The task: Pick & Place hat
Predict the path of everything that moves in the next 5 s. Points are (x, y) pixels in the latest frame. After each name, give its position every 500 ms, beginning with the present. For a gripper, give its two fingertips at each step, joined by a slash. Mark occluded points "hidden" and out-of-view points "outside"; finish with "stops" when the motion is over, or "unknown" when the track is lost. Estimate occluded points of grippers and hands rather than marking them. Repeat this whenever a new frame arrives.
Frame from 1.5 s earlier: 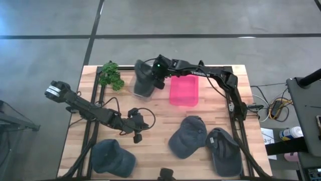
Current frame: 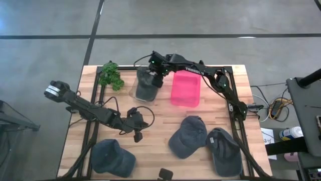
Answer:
dark gray baseball cap: (147, 84) (147, 84) (148, 84) (148, 84) (148, 84) (147, 86) (148, 98) stops
clear plastic container: (146, 84) (146, 84) (146, 84) (146, 84) (147, 84) (147, 86) (147, 95) stops
robot's left gripper: (148, 125)/(149, 126) (145, 124)/(145, 125) (143, 122)/(143, 123) (143, 103)/(143, 107) (137, 96)/(137, 100) (142, 105)/(142, 109) (147, 102)/(147, 105) (135, 85)/(135, 88) (140, 86)/(140, 89) (146, 96)/(147, 98) (145, 106)/(147, 108)
robot's right gripper: (156, 78)/(157, 75) (163, 88)/(164, 84) (172, 104)/(173, 100) (177, 114)/(178, 109) (177, 115)/(178, 109) (177, 115)/(178, 109) (175, 111)/(176, 105) (165, 104)/(167, 98) (160, 91)/(162, 87) (155, 81)/(157, 77) (158, 77)/(160, 73)

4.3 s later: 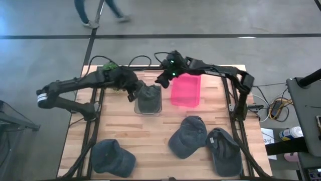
dark gray baseball cap: (148, 99) (149, 99) (149, 100) (144, 101) (142, 101) (142, 102) (143, 103) (145, 104) (145, 103) (147, 102) (148, 101)
clear plastic container: (148, 96) (148, 97) (148, 98) (141, 101) (139, 102) (138, 103) (139, 103) (143, 103) stops
robot's left gripper: (139, 88)/(139, 90) (149, 106)/(150, 108) (140, 102)/(141, 104) (135, 93)/(136, 95) (135, 101)/(137, 103) (134, 102)/(135, 103) (130, 104)/(131, 106) (134, 104)/(135, 106) (134, 104)/(135, 106) (135, 103)/(136, 104) (136, 101)/(137, 102)
robot's right gripper: (155, 82)/(157, 79) (157, 71)/(158, 67) (159, 86)/(160, 82) (162, 103)/(161, 100) (155, 93)/(156, 89) (153, 92)/(155, 87) (150, 94)/(150, 89) (152, 99)/(152, 95) (153, 92)/(153, 92) (151, 86)/(152, 85) (155, 85)/(158, 82)

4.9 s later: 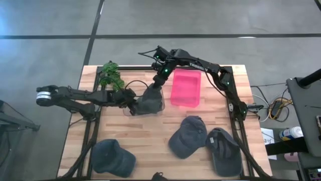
dark gray baseball cap: (148, 101) (148, 101) (148, 101) (148, 101) (148, 102) (149, 102) (149, 101) (150, 101) (152, 102) (155, 103) (155, 103)
clear plastic container: (143, 102) (143, 102) (143, 102) (143, 102) (143, 102) (143, 102) (143, 102) (145, 102) (150, 103) (155, 104) (155, 104)
robot's left gripper: (136, 101)/(137, 102) (136, 101)/(137, 102) (136, 101)/(137, 102) (136, 101)/(137, 102) (136, 101)/(137, 102) (137, 100)/(138, 101) (128, 95)/(129, 97) (116, 101)/(118, 102) (128, 105)/(129, 106) (133, 103)/(134, 105) (133, 103)/(134, 105)
robot's right gripper: (153, 88)/(155, 86) (162, 93)/(166, 89) (158, 96)/(162, 91) (154, 100)/(156, 98) (146, 94)/(146, 94) (152, 100)/(153, 99) (159, 103)/(160, 101) (152, 100)/(153, 97) (147, 104)/(149, 101) (156, 107)/(158, 103) (164, 105)/(165, 103)

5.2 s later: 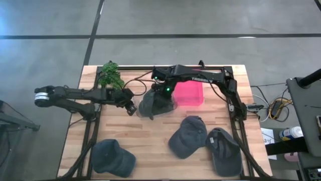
dark gray baseball cap: (155, 104) (155, 105) (157, 105) (158, 105) (160, 105) (161, 105) (163, 106) (164, 106) (166, 108) (169, 109) (169, 109)
clear plastic container: (155, 104) (155, 104) (156, 104) (157, 104) (158, 104) (159, 104) (160, 105) (162, 105) (164, 106) (167, 107) (167, 107)
robot's right gripper: (158, 110)/(159, 107) (147, 120)/(149, 119) (146, 119)/(149, 117) (155, 114)/(158, 113) (166, 115)/(168, 113) (164, 95)/(166, 93) (166, 113)/(169, 112) (172, 110)/(174, 109) (177, 111)/(179, 109) (175, 100)/(176, 97) (160, 95)/(161, 93)

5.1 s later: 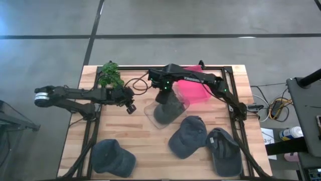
dark gray baseball cap: (169, 109) (168, 110) (162, 118) (162, 118) (162, 118) (159, 118) stops
clear plastic container: (167, 107) (166, 108) (159, 117) (159, 117) (160, 118) (157, 118) stops
robot's left gripper: (133, 98)/(134, 100) (133, 98)/(134, 100) (138, 98)/(139, 100) (148, 102)/(148, 104) (158, 111)/(158, 113) (155, 113)/(156, 116) stops
robot's right gripper: (164, 97)/(165, 95) (168, 101)/(169, 99) (156, 104)/(156, 101) (160, 94)/(160, 91) (168, 108)/(169, 105) (169, 110)/(170, 108) (166, 109)/(167, 107) (166, 107)/(168, 101) (163, 108)/(164, 102) (167, 105)/(167, 105) (171, 104)/(171, 104)

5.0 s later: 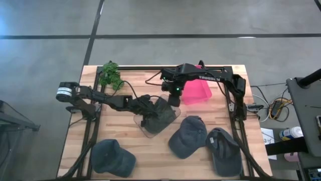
dark gray baseball cap: (159, 117) (159, 117) (159, 117) (161, 115) (163, 111) (164, 111) (163, 111) (162, 112) (161, 110) (161, 105) (160, 103)
clear plastic container: (157, 116) (157, 116) (157, 116) (158, 115) (160, 112) (161, 112) (161, 112) (161, 111) (160, 109) (159, 106) (157, 104)
robot's left gripper: (155, 113)/(155, 116) (155, 113)/(155, 116) (155, 113)/(155, 115) (155, 112)/(155, 114) (158, 105)/(158, 107) (160, 107)/(160, 109) (158, 108)/(158, 111) (150, 112)/(150, 114) (150, 113)/(150, 115) (154, 111)/(154, 114) (155, 109)/(155, 112)
robot's right gripper: (171, 104)/(171, 104) (166, 103)/(167, 102) (166, 106)/(167, 101) (168, 106)/(168, 106) (173, 102)/(173, 101) (171, 99)/(173, 96) (175, 114)/(176, 112) (167, 119)/(169, 117) (167, 112)/(168, 110) (166, 108)/(167, 105) (172, 103)/(173, 100)

